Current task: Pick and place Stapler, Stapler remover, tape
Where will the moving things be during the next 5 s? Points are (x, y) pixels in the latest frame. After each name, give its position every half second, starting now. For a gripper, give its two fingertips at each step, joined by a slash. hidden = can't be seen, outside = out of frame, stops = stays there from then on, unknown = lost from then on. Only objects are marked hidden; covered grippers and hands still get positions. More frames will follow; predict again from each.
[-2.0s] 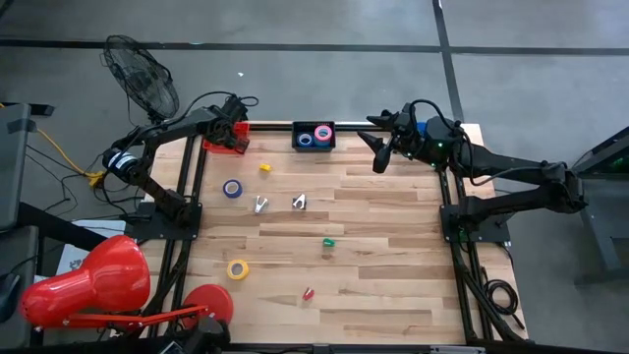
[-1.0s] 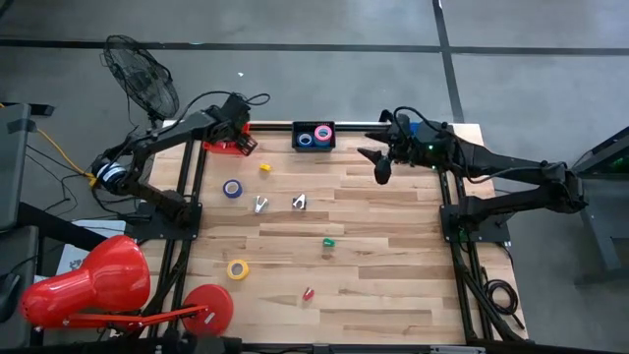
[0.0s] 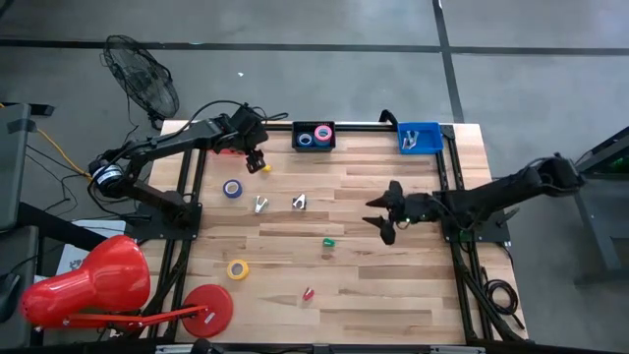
small green stapler: (328, 242) (328, 242) (328, 242) (328, 242) (328, 242) (328, 241) (328, 241) (328, 240) (328, 236) (329, 214) (333, 173)
robot's left gripper: (257, 141)/(263, 153) (261, 144)/(265, 156) (262, 144)/(266, 156) (262, 144)/(266, 156) (262, 143)/(267, 156) (262, 143)/(267, 156) (262, 143)/(266, 155) (262, 143)/(266, 155) (262, 144)/(267, 156) (281, 149)/(284, 160) (309, 144)/(307, 160)
robot's right gripper: (362, 218)/(365, 205) (364, 232)/(366, 219) (354, 249)/(355, 235) (342, 252)/(343, 238) (338, 252)/(339, 238) (333, 249)/(333, 236) (333, 246)/(333, 235) (332, 243)/(332, 239) (332, 241)/(332, 239) (330, 217)/(330, 215) (334, 177)/(335, 175)

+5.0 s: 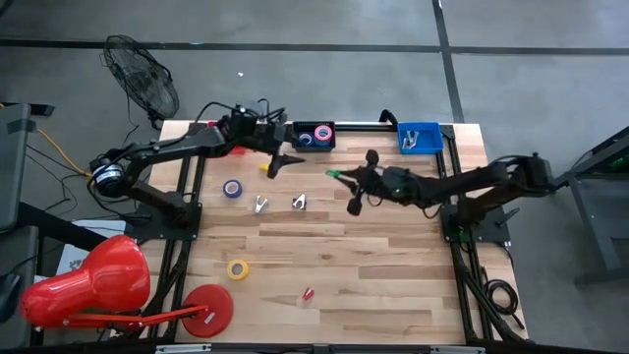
small green stapler: (333, 173) (333, 165) (330, 161) (329, 159) (328, 159) (326, 158) (325, 158) (323, 156) (321, 153) (306, 144) hidden
robot's left gripper: (309, 144)/(307, 160) (322, 144)/(323, 162) (324, 146)/(324, 164) (323, 146)/(324, 164) (323, 147)/(324, 165) (323, 147)/(324, 165) (323, 152)/(323, 160) (323, 154)/(323, 159) (323, 154)/(323, 158) (295, 136)/(297, 140) (260, 129)/(263, 132)
robot's right gripper: (334, 177)/(335, 175) (335, 168)/(336, 166) (332, 162)/(333, 160) (332, 165)/(332, 162) (330, 163)/(331, 160) (327, 160)/(327, 158) (327, 160)/(327, 158) (327, 161)/(327, 158) (326, 163)/(328, 154) (330, 165)/(336, 152) (332, 163)/(338, 150)

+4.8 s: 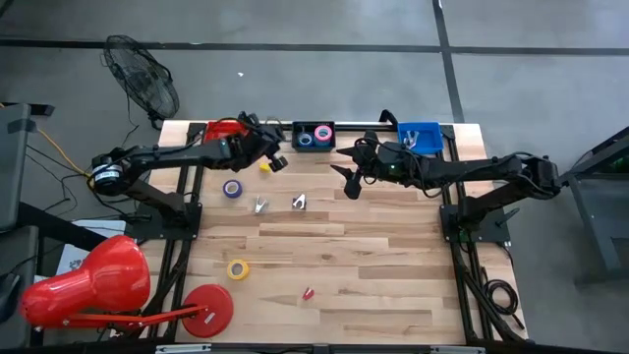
robot's left gripper: (275, 131)/(277, 134) (244, 125)/(247, 128) (236, 133)/(239, 135) (234, 136)/(239, 139) (227, 135)/(235, 140) (230, 136)/(239, 142) (233, 131)/(242, 138) (244, 133)/(252, 140) (263, 147)/(269, 157) (269, 159)/(280, 173) (272, 169)/(288, 184)
robot's right gripper: (331, 166)/(336, 152) (332, 163)/(338, 150) (332, 160)/(339, 148) (333, 162)/(340, 150) (333, 163)/(340, 151) (334, 163)/(341, 152) (334, 164)/(341, 152) (337, 161)/(345, 150) (353, 154)/(362, 143) (361, 151)/(370, 140) (372, 150)/(382, 139)

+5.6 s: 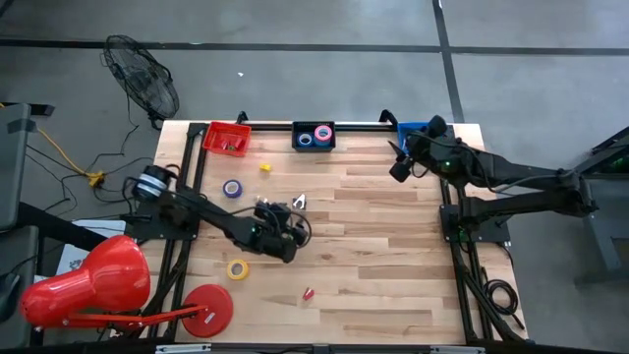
silver staple remover: (299, 202) (299, 202) (299, 202) (299, 202) hidden hidden hidden (350, 190) (351, 190) stops
robot's left gripper: (288, 203)/(305, 215) (289, 210)/(305, 221) (289, 206)/(308, 219) (288, 198)/(307, 208) (293, 200)/(305, 207) (297, 203)/(302, 206) (317, 201)/(321, 206) (343, 190)/(345, 196) (354, 187)/(355, 193) stops
robot's right gripper: (389, 141)/(399, 129) (390, 144)/(400, 132) (390, 145)/(400, 132) (390, 145)/(400, 133) (390, 147)/(398, 135) (386, 157)/(393, 144) (378, 182)/(379, 167) (366, 193)/(365, 178) (358, 195)/(357, 180) (356, 195)/(354, 184) (356, 194)/(355, 187)

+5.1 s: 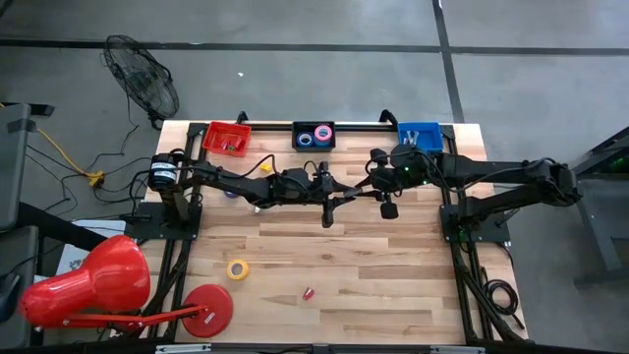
silver staple remover: (356, 191) (361, 185) (366, 179) hidden hidden (410, 142) (409, 144) hidden hidden (409, 144) hidden
robot's left gripper: (355, 188)/(356, 195) (355, 187)/(356, 198) (351, 186)/(352, 196) (342, 178)/(343, 188) (338, 177)/(338, 186) (327, 180)/(326, 189) (322, 179)/(320, 188) (318, 182)/(316, 191) (296, 171)/(297, 180) (267, 164)/(270, 173) (263, 152)/(267, 164)
robot's right gripper: (356, 194)/(356, 188) (357, 193)/(356, 188) (363, 187)/(363, 182) (388, 155)/(390, 151) (418, 129)/(422, 128) (419, 126)/(423, 126) (418, 135)/(423, 136) (415, 139)/(425, 141) (397, 139)/(411, 140) (402, 123)/(417, 121) (404, 118)/(418, 115)

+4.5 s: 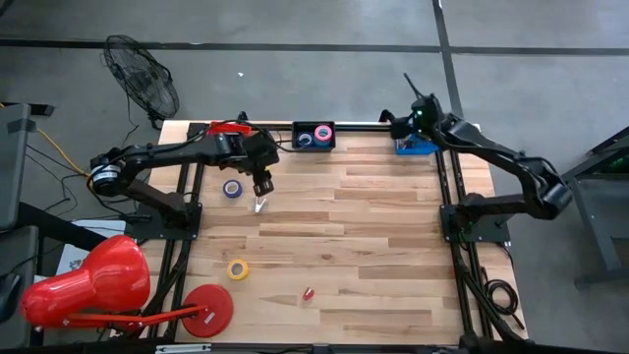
small yellow stapler: (265, 167) hidden hidden (265, 167) (265, 167) (265, 167) (265, 166) (264, 160) (261, 151) hidden hidden
robot's left gripper: (267, 164)/(270, 173) (263, 152)/(267, 164) (265, 154)/(268, 167) (268, 148)/(268, 161) (270, 159)/(268, 172) (267, 161)/(264, 173) (267, 163)/(265, 170) (266, 164)/(266, 168) (247, 139)/(249, 143) (230, 134)/(233, 137) (225, 133)/(230, 138)

